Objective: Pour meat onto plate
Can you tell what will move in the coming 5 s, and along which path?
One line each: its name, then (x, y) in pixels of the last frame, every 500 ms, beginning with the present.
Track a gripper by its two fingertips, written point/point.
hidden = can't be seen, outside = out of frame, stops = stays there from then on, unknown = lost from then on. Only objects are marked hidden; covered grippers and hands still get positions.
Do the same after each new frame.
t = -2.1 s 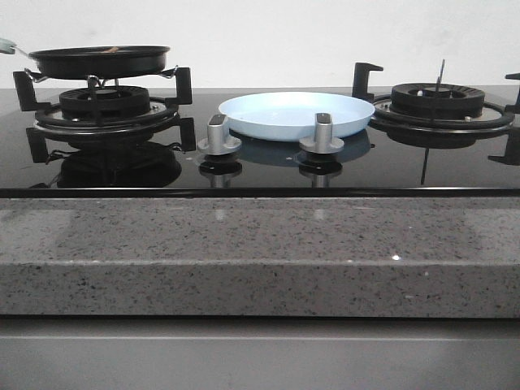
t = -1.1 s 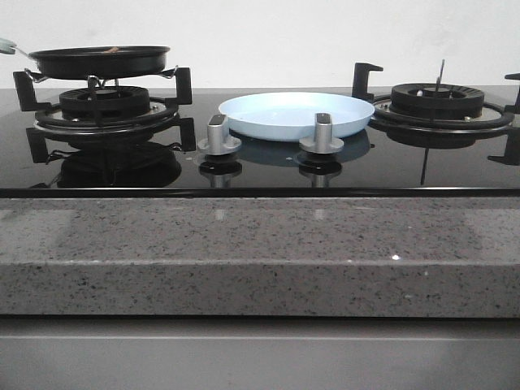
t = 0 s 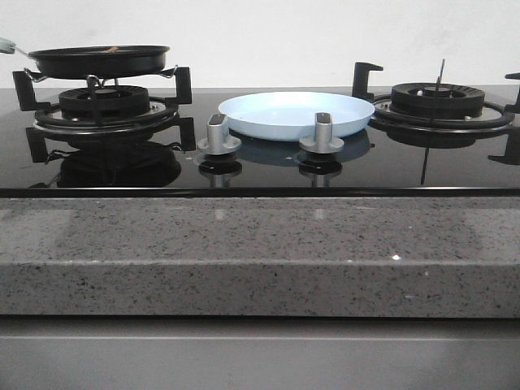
light blue plate: (297, 115) (297, 115) (297, 115) (297, 115) (297, 115) (297, 115) (297, 115) (297, 115) (297, 115) (293, 106) (286, 88)
robot's right gripper: outside outside outside outside outside outside (389, 23)/(439, 35) (344, 80)/(385, 88) (329, 97)/(368, 104) (343, 104)/(351, 106) (343, 84)/(344, 85)

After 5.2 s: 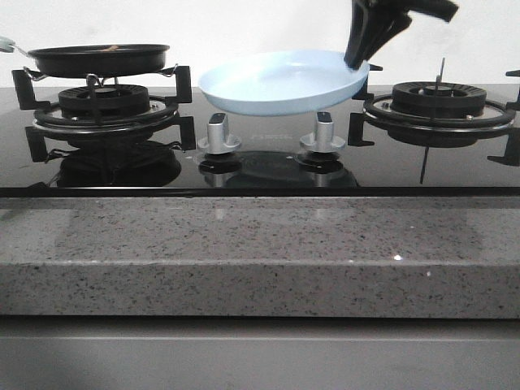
light blue plate: (284, 82) (282, 81) (281, 80) (276, 83) (269, 89) stops
black frying pan: (98, 62) (98, 62) (98, 62) (98, 62) (98, 62) (98, 62) (98, 62) (98, 62) (99, 61) (99, 59) (104, 38)
brown meat pieces: (107, 54) (107, 54) (107, 54) (107, 54) (107, 54) (107, 54) (107, 54) (107, 54) (107, 53) (106, 52) (108, 31)
robot's right gripper: (345, 60)/(347, 60) (347, 37)/(349, 38) (357, 29)/(359, 30) (347, 64)/(349, 65) stops

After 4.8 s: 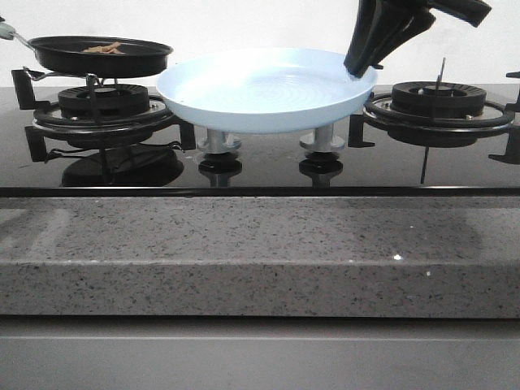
black frying pan: (100, 57) (110, 10) (209, 7) (229, 23) (243, 6) hidden hidden hidden hidden (107, 41) (102, 58)
brown meat pieces: (105, 51) (114, 3) (223, 4) (229, 32) (246, 47) (257, 74) (261, 88) (263, 99) stops

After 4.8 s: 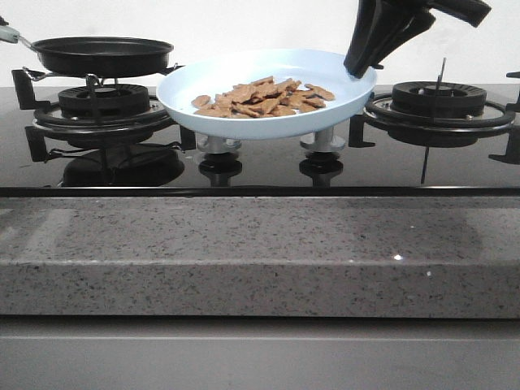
light blue plate: (266, 94) (266, 94) (266, 94) (266, 94) (266, 94) (266, 94) (266, 94) (266, 94) (260, 85) (250, 46) (271, 94)
brown meat pieces: (263, 99) (263, 99) (263, 99) (263, 99) (263, 99) (263, 99) (263, 99) (263, 99) (256, 90) (247, 50) (267, 98)
robot's right gripper: (345, 63)/(348, 64) (345, 63)/(348, 64) (345, 63)/(348, 64) (345, 63)/(348, 64) (345, 63)/(348, 64) (346, 64)/(348, 65) (346, 64)/(348, 65) (346, 64)/(348, 65) (342, 59)/(344, 60) (323, 19)/(325, 20) (334, 80)/(336, 80)

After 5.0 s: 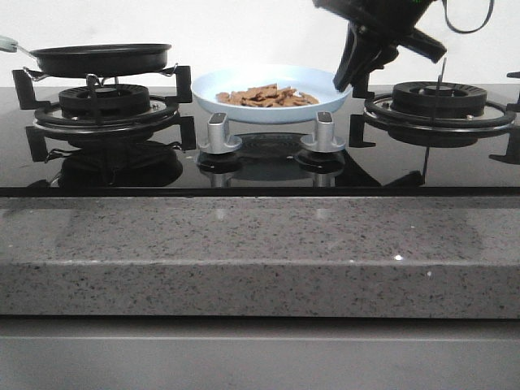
light blue plate: (271, 94) (271, 104) (271, 114) stops
brown meat pieces: (267, 97) (269, 107) (270, 116) stops
robot's right gripper: (334, 79)/(336, 80) (334, 86)/(338, 87) (333, 66)/(345, 71) (354, 35)/(354, 35) outside outside outside outside stops

